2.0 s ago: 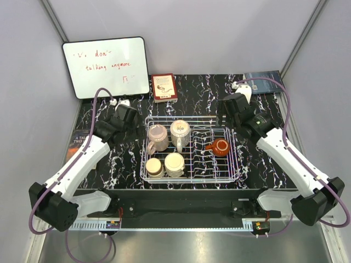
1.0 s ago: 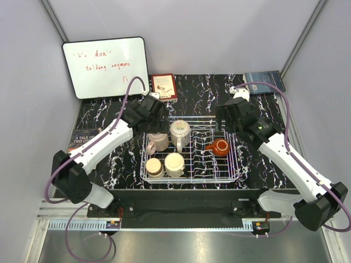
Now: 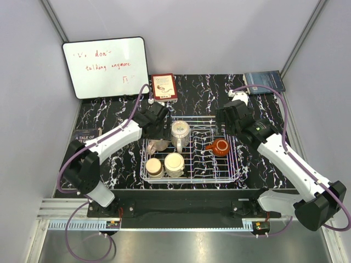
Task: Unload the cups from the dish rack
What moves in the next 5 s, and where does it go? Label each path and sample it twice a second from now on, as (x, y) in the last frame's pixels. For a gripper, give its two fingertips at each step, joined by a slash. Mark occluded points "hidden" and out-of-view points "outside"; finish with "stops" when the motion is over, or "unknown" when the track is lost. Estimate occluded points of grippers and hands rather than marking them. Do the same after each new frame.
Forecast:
pink mug: (157, 139) (157, 137) (159, 123) (166, 117) (175, 118) (178, 120) (182, 124) (185, 120) (189, 123) (212, 116) (235, 107)
left gripper: (168, 139)/(150, 138) (166, 136)/(150, 135) (166, 123)/(152, 122) (170, 114)/(163, 120) (175, 114)/(170, 119) (176, 118)/(172, 121) (181, 120)/(176, 124) (183, 118)/(178, 122) (187, 121)/(182, 124) (159, 116)/(150, 127) (152, 125)/(139, 135)
right gripper: (218, 134)/(230, 135) (218, 133)/(230, 135) (218, 133)/(230, 134) (209, 126)/(222, 130) (193, 117)/(207, 127) (187, 118)/(201, 126) (182, 119)/(192, 126) (184, 119)/(192, 124) (187, 124)/(193, 127) (205, 114)/(212, 119) (227, 101)/(233, 107)

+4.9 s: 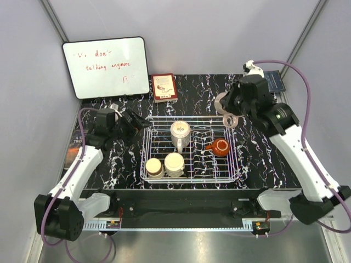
pink mug: (228, 107) (257, 108) (264, 112) (261, 112) (261, 112) (261, 112) (261, 112) hidden hidden hidden (261, 112)
left gripper: (152, 124)/(140, 134) (149, 131)/(136, 138) (147, 134)/(135, 141) (149, 135)/(136, 141) (149, 133)/(136, 139) (157, 130)/(143, 134) (176, 128)/(162, 128) (188, 127)/(174, 127) (192, 129)/(178, 128) (195, 139)/(180, 138) (193, 147)/(180, 146)
right gripper: (220, 102)/(227, 108) (250, 99)/(255, 103) (257, 102)/(262, 104) (254, 103)/(259, 105) (253, 93)/(263, 101) (233, 83)/(247, 92) (233, 101)/(245, 109) (236, 116)/(248, 124) (233, 120)/(246, 127) (233, 123)/(246, 129) (232, 127)/(245, 133)

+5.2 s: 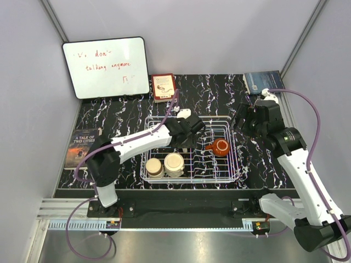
floral mug with orange interior: (184, 135) (183, 134) (181, 128) (183, 119) (177, 114) (187, 117) (188, 119) (194, 115) (200, 112) (204, 119) (207, 123)
left gripper: (192, 148)/(180, 148) (189, 151)/(183, 150) (186, 148)/(181, 147) (184, 139)/(179, 139) (181, 131)/(176, 134) (190, 133)/(185, 137) (191, 137)/(186, 140) (197, 134)/(192, 137) (203, 131)/(198, 133) (205, 139)/(201, 135) (205, 142)/(200, 143)
right gripper: (232, 128)/(245, 134) (230, 135)/(242, 139) (229, 136)/(242, 140) (229, 136)/(242, 140) (223, 127)/(237, 134) (208, 115)/(221, 125) (199, 113)/(212, 121) (196, 113)/(206, 118) (196, 114)/(203, 117) (201, 115)/(208, 120) (203, 119)/(211, 123)

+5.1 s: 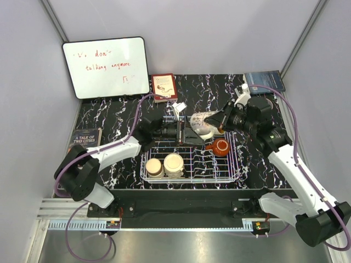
floral mug with orange interior: (207, 124) (237, 108) (240, 100) (239, 104) (241, 108) stops
left gripper: (205, 143)/(199, 145) (178, 129)/(165, 135) (167, 133)/(157, 139) (167, 135)/(155, 141) (167, 137)/(155, 142) (168, 136)/(156, 140) (166, 144)/(153, 146) (171, 156)/(157, 154) (181, 168)/(167, 165) (183, 178)/(167, 172) (187, 178)/(172, 173)
right gripper: (204, 120)/(211, 124) (232, 103)/(238, 107) (236, 91)/(241, 94) (236, 95)/(241, 98) (236, 97)/(244, 101) (229, 90)/(246, 98) (209, 105)/(224, 110) (200, 121)/(213, 123) (202, 127)/(215, 129) (204, 134)/(218, 136) (206, 137)/(219, 139)

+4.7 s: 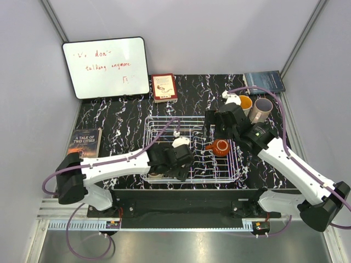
cream mug with dark handle: hidden hidden (172, 148) (172, 148) (172, 148) (171, 149) (172, 148) (173, 148) (174, 148) (176, 151) (179, 145)
left gripper: (183, 180)/(167, 174) (188, 175)/(172, 170) (184, 161)/(168, 158) (183, 151)/(166, 150) (181, 146)/(166, 147) (180, 144)/(164, 146) (181, 145)/(165, 146) (183, 146)/(166, 145) (183, 148)/(166, 146) (184, 151)/(169, 149) (182, 144)/(171, 145)

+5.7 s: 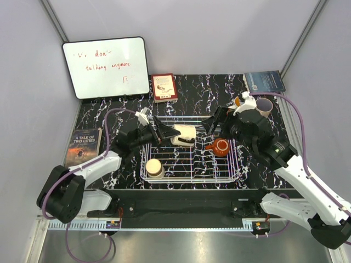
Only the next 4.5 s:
cream mug with dark handle: (184, 135) (184, 133) (187, 131) (188, 127) (194, 129) (210, 99) (216, 91) (214, 103) (213, 111) (214, 113)
left gripper: (180, 133)/(173, 139) (180, 131)/(174, 136) (180, 130)/(176, 135) (180, 130)/(176, 134) (183, 128)/(179, 133) (177, 124)/(167, 131) (162, 136)/(149, 141) (160, 138)/(147, 143) stops
right gripper: (202, 123)/(211, 135) (192, 125)/(202, 134) (183, 126)/(193, 133) (183, 124)/(190, 129) (188, 127)/(195, 131) (202, 94)/(209, 98) (209, 85)/(214, 87) (207, 95)/(212, 98) (205, 104)/(212, 107) (199, 106)/(214, 110)

